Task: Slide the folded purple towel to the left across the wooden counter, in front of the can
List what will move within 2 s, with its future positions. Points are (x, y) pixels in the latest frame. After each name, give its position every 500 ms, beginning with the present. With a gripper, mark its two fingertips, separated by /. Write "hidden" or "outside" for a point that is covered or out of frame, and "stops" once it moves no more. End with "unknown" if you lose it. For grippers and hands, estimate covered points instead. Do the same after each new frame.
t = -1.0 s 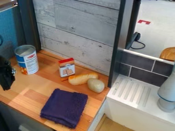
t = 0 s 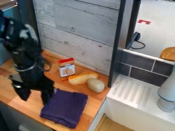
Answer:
folded purple towel: (65, 108) (66, 107) (68, 106) (56, 101) (37, 93)
black robot gripper: (25, 101)/(46, 105) (50, 106)/(69, 111) (64, 108)/(83, 114) (52, 103)/(71, 108) (34, 96)/(51, 99)

